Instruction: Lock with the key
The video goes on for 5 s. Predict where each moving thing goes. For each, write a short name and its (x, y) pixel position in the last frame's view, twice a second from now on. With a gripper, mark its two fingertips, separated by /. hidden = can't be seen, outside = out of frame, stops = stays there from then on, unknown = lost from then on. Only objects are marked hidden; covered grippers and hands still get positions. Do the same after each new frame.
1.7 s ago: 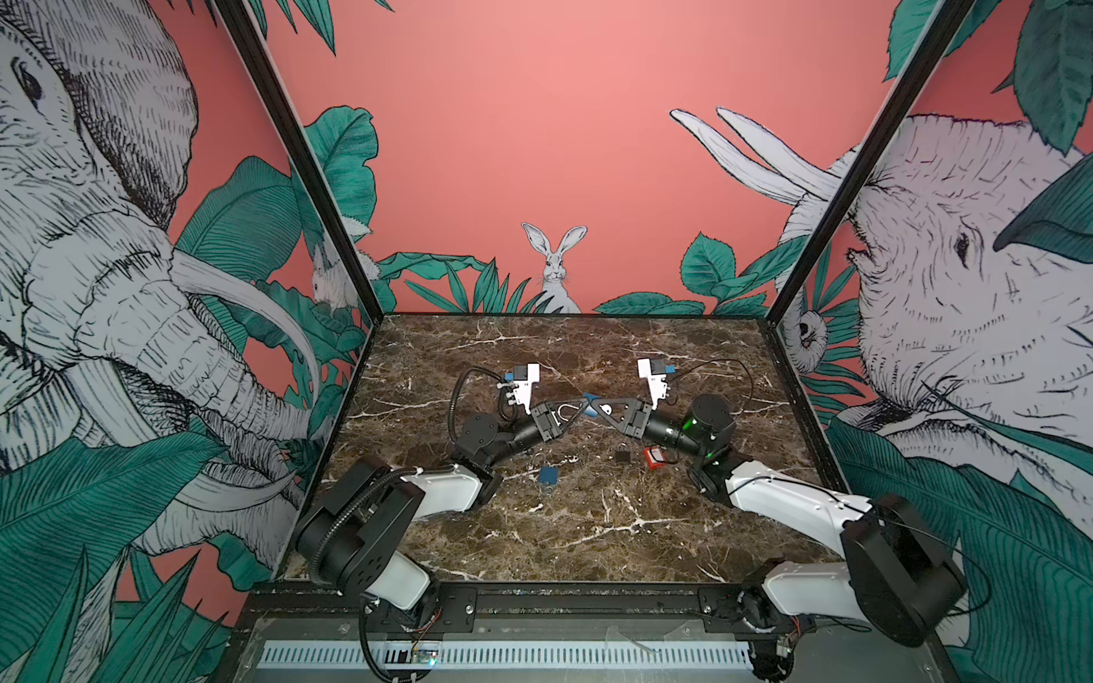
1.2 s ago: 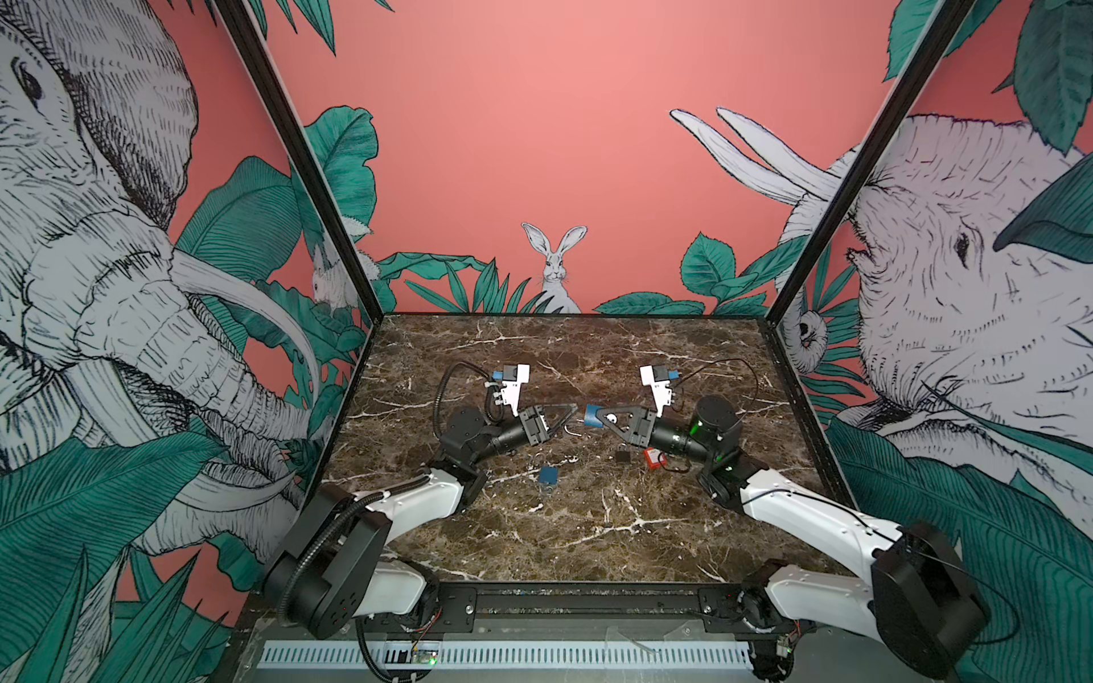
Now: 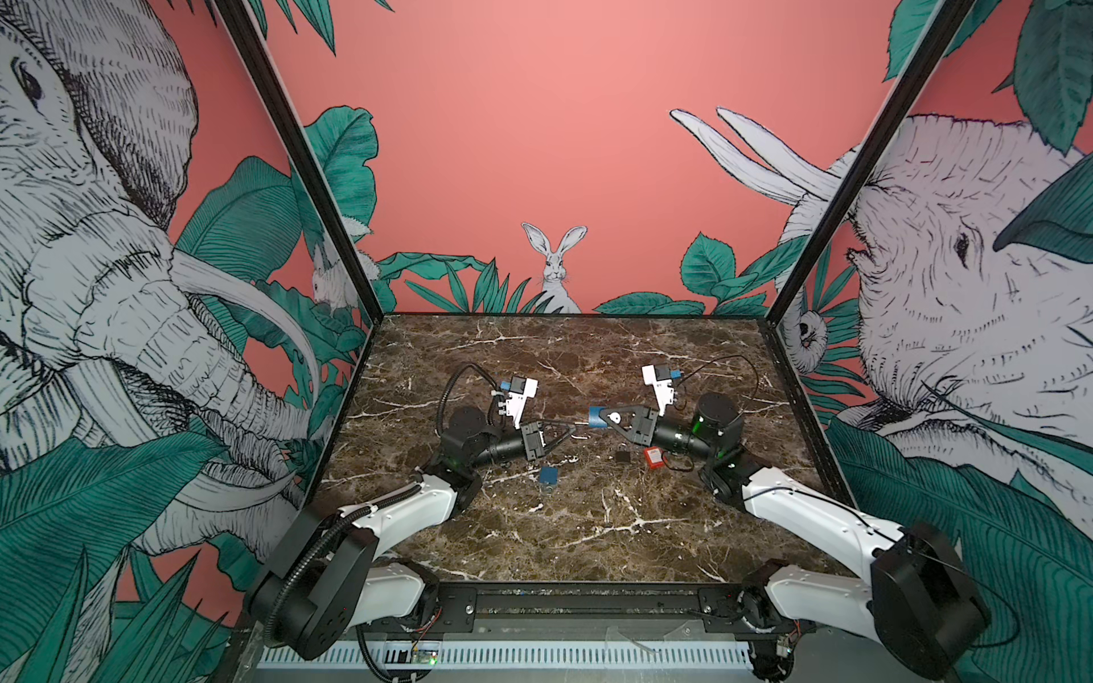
robot's right gripper: (600, 414)/(601, 414) (621, 413)/(629, 411) (622, 423)/(628, 413) (605, 429)/(610, 418) (602, 429)/(605, 420) (600, 425)/(601, 422) (598, 431)/(599, 429) (598, 431)/(598, 429) (597, 429)/(597, 427) (597, 427)/(597, 426) (590, 418)/(590, 417)

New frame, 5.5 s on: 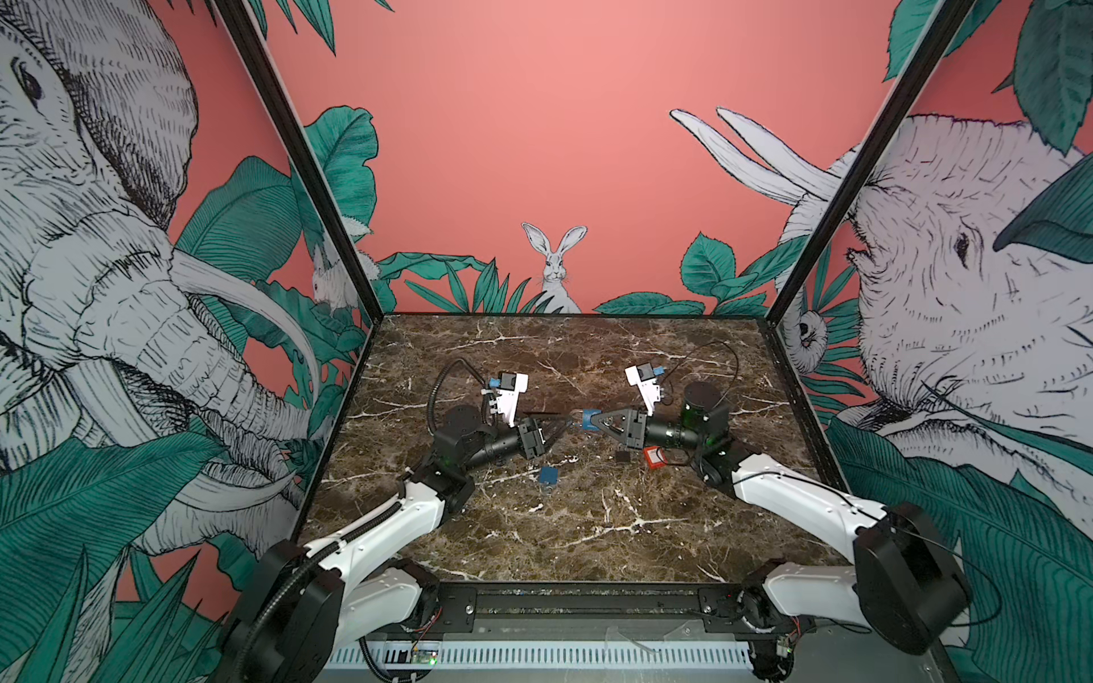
robot's left gripper: (561, 415)/(570, 419) (558, 412)/(569, 417) (573, 416)/(579, 421) (580, 417)/(582, 420) stops

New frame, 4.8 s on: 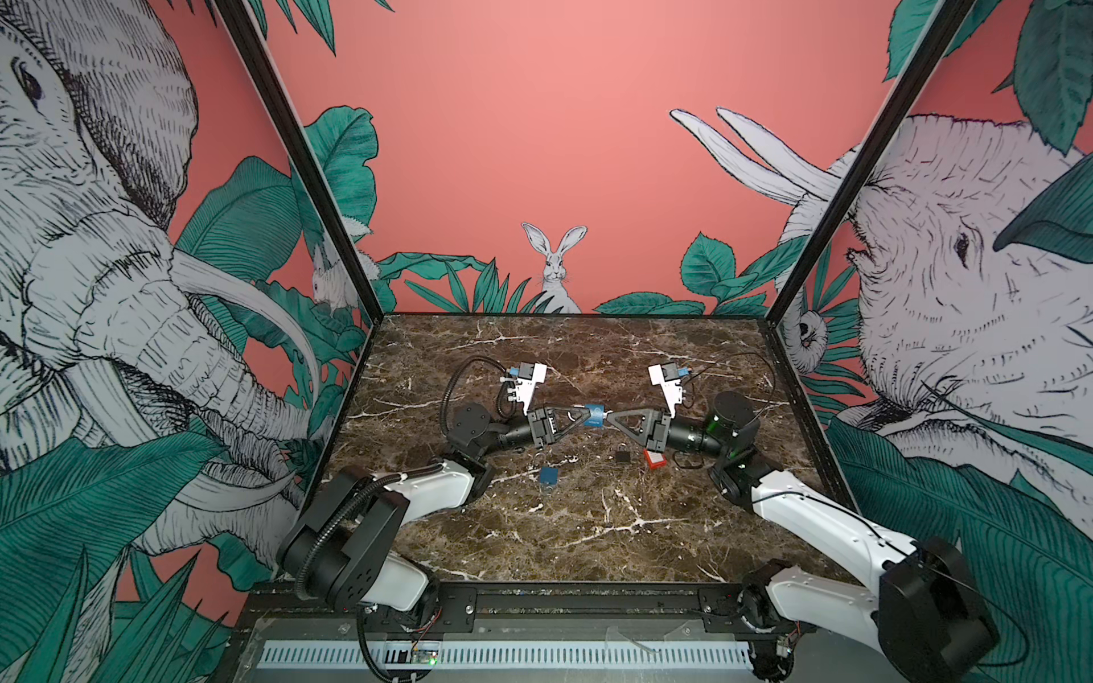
blue padlock: (591, 415) (591, 418) (574, 422) (565, 433) (566, 437) (567, 435) (565, 429) (569, 417) (583, 446) (581, 465) (584, 458)
small silver key: (610, 417) (611, 418) (632, 417) hidden hidden hidden hidden (639, 526) stops
robot's left gripper: (588, 412)/(589, 413) (587, 413)/(588, 414) (565, 416)/(568, 418) (561, 433)/(564, 434) (562, 432)/(565, 434) (563, 432)/(567, 434) (561, 427)/(565, 429) (565, 415)/(569, 418) (587, 438)/(589, 442) (583, 462)/(585, 465) (585, 449)/(588, 455)
robot's right gripper: (608, 417)/(608, 416) (616, 418)/(616, 418) (637, 409)/(637, 409) (602, 440)/(603, 440) (599, 445)/(600, 445) (597, 453)/(598, 454) (596, 453)/(602, 459) (641, 426)/(649, 431) (632, 444)/(641, 447) (640, 446)/(648, 449) (642, 447)/(651, 449)

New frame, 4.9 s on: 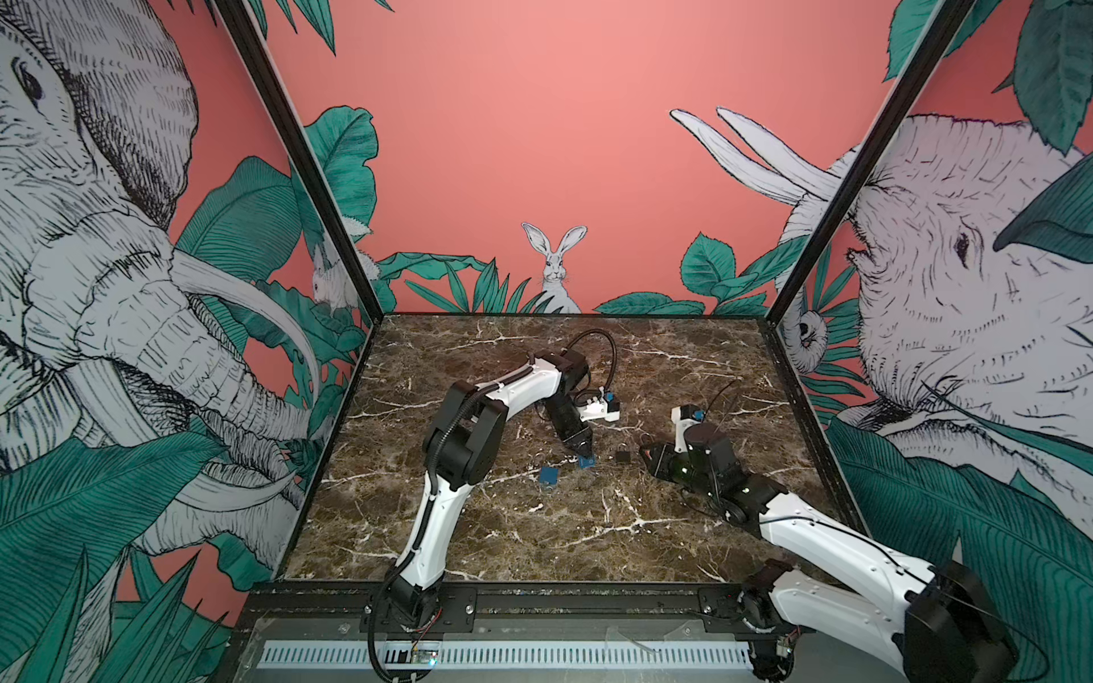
robot's left gripper: (586, 452)/(589, 457) (581, 446)/(585, 452) (582, 438)/(585, 444) (577, 435)/(582, 443) (566, 400)/(584, 425) (509, 379)/(547, 391) (483, 430)/(524, 435) (480, 452)/(519, 454) stops
robot's right gripper: (641, 448)/(650, 450) (643, 446)/(652, 448) (644, 445)/(653, 448) (641, 447)/(653, 451) (639, 435)/(653, 439) (618, 437)/(634, 439) (577, 461)/(597, 458) (548, 468)/(573, 464) (531, 467)/(556, 461) (540, 471)/(561, 465) (542, 473)/(562, 468)

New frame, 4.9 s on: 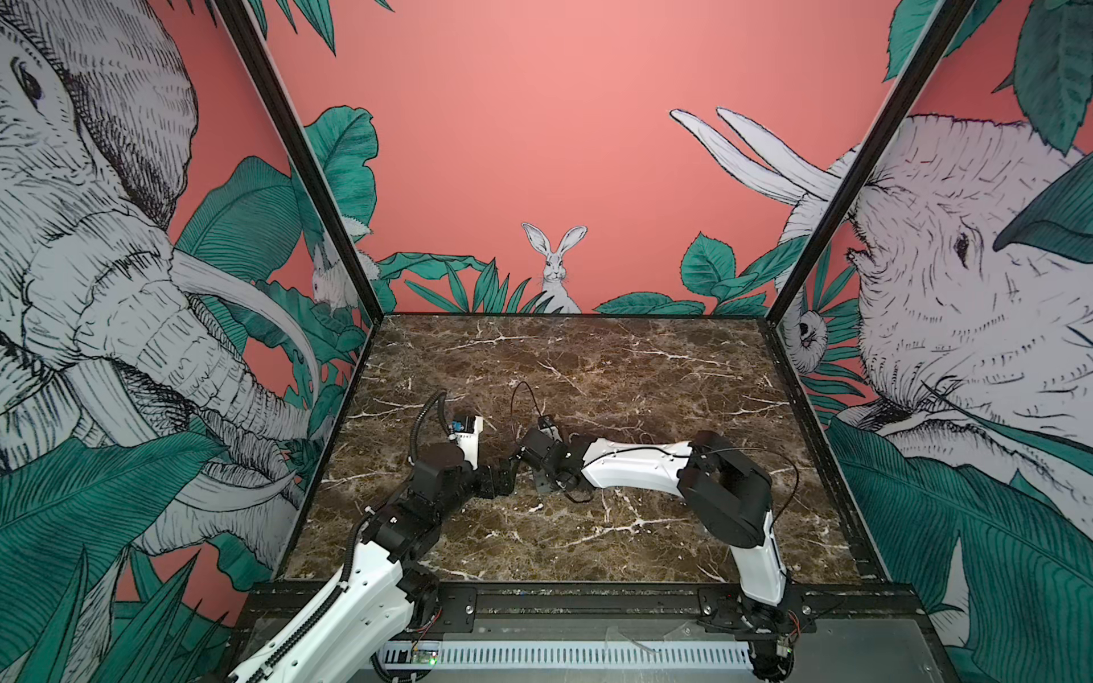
blue padlock: hidden hidden hidden hidden (574, 456) (574, 456) (574, 456) (573, 451) (560, 426) (552, 400) (555, 392)
robot's left gripper: (480, 452)/(518, 455) (488, 446)/(523, 448) (501, 451)/(533, 453) (539, 452)/(558, 456) (552, 451)/(562, 454) (556, 453)/(562, 454) (559, 455)/(563, 455) (563, 449)/(564, 450) (548, 419)/(549, 419) (540, 391)/(540, 390) (544, 384)/(544, 384)
robot's right gripper: (542, 473)/(562, 468) (552, 475)/(566, 471) (568, 478)/(580, 471) (572, 465)/(584, 456) (573, 463)/(584, 454) (572, 465)/(583, 455) (570, 465)/(581, 454) (571, 461)/(581, 451) (582, 438)/(602, 420) (582, 433)/(594, 413) (570, 406)/(580, 390)

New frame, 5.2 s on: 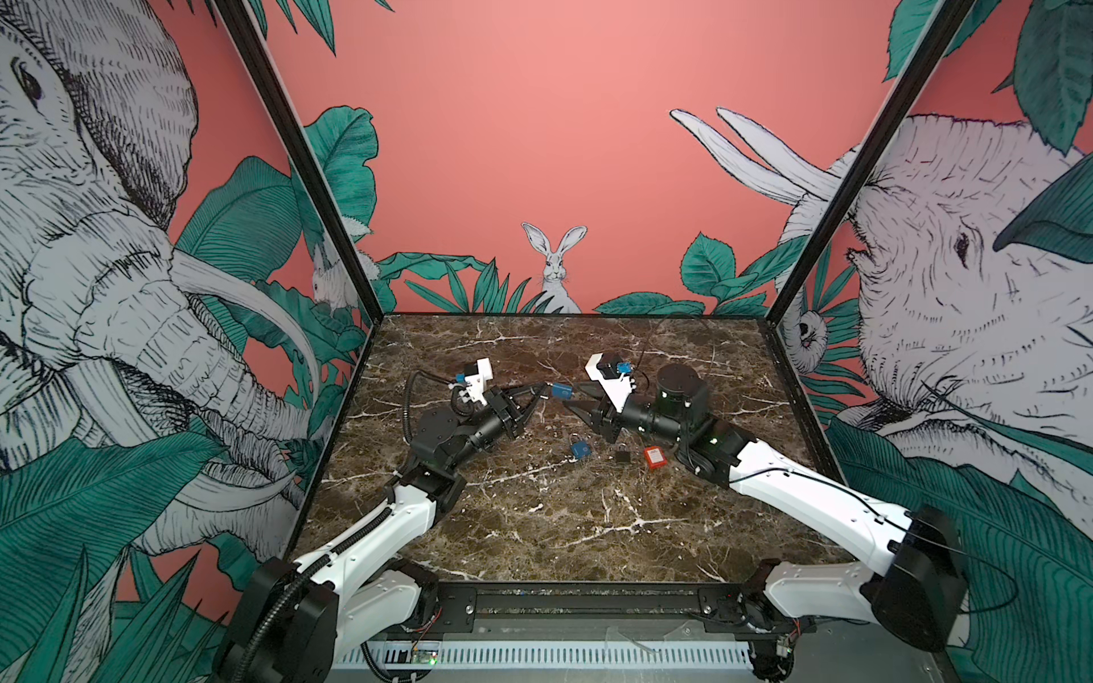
blue padlock: (557, 391) (556, 392) (555, 391) (557, 398) (591, 408) (601, 429) (595, 437) stops
robot's left gripper: (544, 384)/(544, 383) (545, 385)/(544, 385) (545, 385)/(545, 384) (549, 391)/(550, 383) (528, 394)/(554, 394) (535, 418)/(555, 420) (555, 413)/(564, 418) (566, 421)/(570, 426) stops
robot's right gripper: (564, 402)/(573, 386) (562, 394)/(566, 387) (557, 397)/(561, 390) (560, 402)/(562, 398) (593, 413)/(597, 410) (620, 434)/(623, 431) (597, 442)/(599, 440) (592, 436)/(594, 434) stops

